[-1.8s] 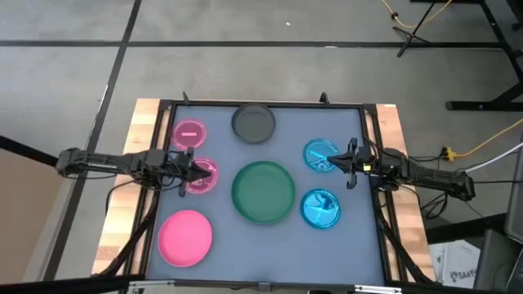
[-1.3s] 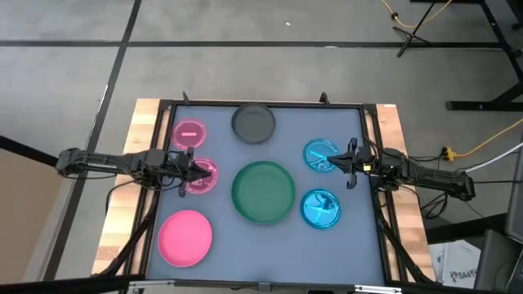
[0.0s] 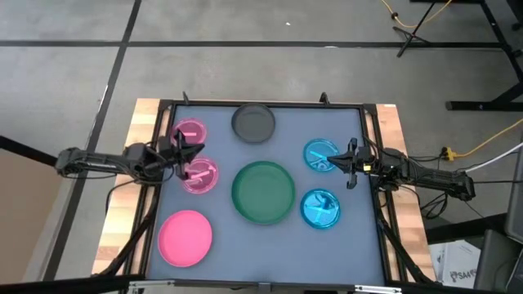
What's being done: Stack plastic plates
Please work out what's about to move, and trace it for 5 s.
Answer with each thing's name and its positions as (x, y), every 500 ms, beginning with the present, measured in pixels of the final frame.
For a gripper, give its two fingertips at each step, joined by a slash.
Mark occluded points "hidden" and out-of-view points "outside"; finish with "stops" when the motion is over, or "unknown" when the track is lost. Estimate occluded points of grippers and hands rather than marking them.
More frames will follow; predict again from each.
robot's left gripper: (205, 145)/(205, 145) (216, 144)/(216, 144) (221, 136)/(221, 136) (221, 122)/(226, 126) (226, 117)/(232, 122) (228, 124)/(234, 128) (223, 125)/(229, 127) (230, 121)/(237, 124) (231, 122)/(237, 125) (236, 122)/(238, 123) (241, 117)/(241, 117)

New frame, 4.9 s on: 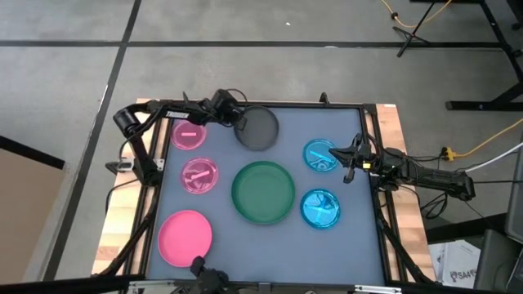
dark gray plate: (257, 128) (255, 124) (257, 149) (260, 182) (261, 192) stops
robot's left gripper: (241, 118)/(241, 118) (240, 110)/(240, 110) (252, 139)/(252, 139) (252, 161)/(252, 162) (254, 170)/(254, 171) (254, 169)/(255, 172) (246, 170)/(248, 175) (219, 188)/(220, 193) (196, 207)/(197, 212) (192, 209)/(193, 214) (193, 214)/(194, 216)

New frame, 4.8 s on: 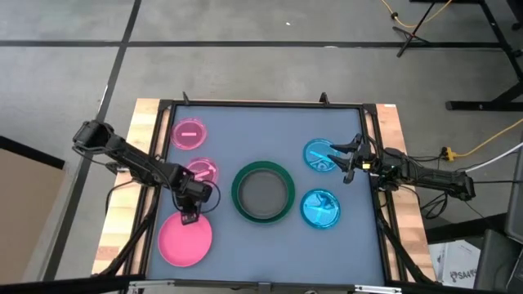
large opaque pink plate: (185, 238) (198, 240) (217, 236) (252, 203) (265, 188) (263, 190) stops
robot's left gripper: (191, 212)/(192, 217) (196, 215)/(196, 216) (211, 214)/(211, 214) (240, 181)/(240, 182) (252, 169)/(252, 169) (251, 172)/(251, 172) (250, 170)/(251, 172) (245, 166)/(248, 171) (228, 164)/(230, 169) (209, 182)/(211, 188) (211, 190)/(213, 196)

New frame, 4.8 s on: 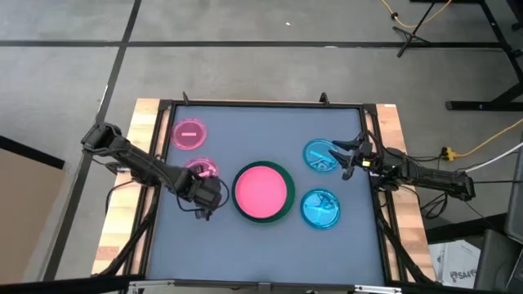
small translucent pink plate: (199, 175) (199, 175) (199, 175) (199, 173) (198, 172) (198, 171) (220, 167) (242, 164) (259, 171) (264, 184) (263, 189)
robot's left gripper: (208, 190)/(209, 196) (208, 193)/(210, 200) (201, 192)/(202, 198) (200, 186)/(202, 192) (200, 188)/(201, 191) (201, 189)/(201, 189) (220, 187)/(220, 187) (240, 180)/(240, 180) (255, 187)/(255, 187) (257, 204)/(257, 204) (256, 205)/(256, 207)

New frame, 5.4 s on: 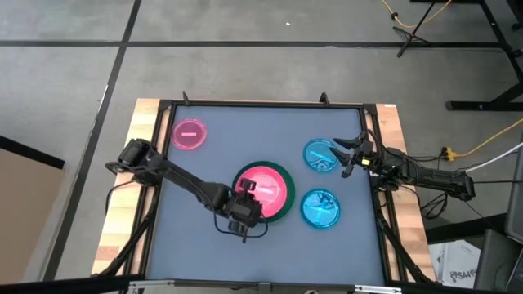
small translucent pink plate: (189, 134) (189, 134) (189, 134) (189, 134) (189, 134) (190, 130) (190, 128) (218, 132) (252, 150) (269, 176) (263, 184)
robot's left gripper: (254, 201)/(253, 208) (231, 180)/(231, 185) (203, 156)/(206, 162) (196, 145)/(199, 150) (194, 144)/(198, 149) (194, 138)/(197, 143) (195, 140)/(196, 140) (213, 142)/(213, 142) (250, 166)/(250, 166) (264, 201)/(264, 201) (257, 203)/(257, 203)

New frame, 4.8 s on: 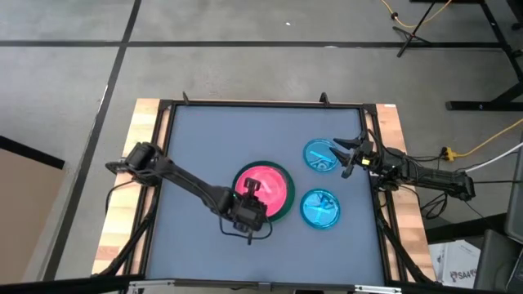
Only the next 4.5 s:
small translucent blue plate: (321, 155) (321, 155) (321, 155) (321, 155) (321, 155) (322, 153) (322, 150) (319, 145) (306, 146) (293, 149)
robot's left gripper: (258, 202)/(258, 202) (257, 201)/(256, 205) (248, 207)/(248, 212) (251, 200)/(252, 205) (248, 194)/(249, 199) stops
robot's right gripper: (330, 148)/(334, 140) (330, 148)/(334, 141) (327, 154)/(330, 146) (319, 161)/(321, 154) (309, 170)/(311, 163) (308, 167)/(310, 159) (311, 163)/(312, 158) (312, 160)/(312, 160) (305, 158)/(305, 158) (292, 168)/(292, 168)

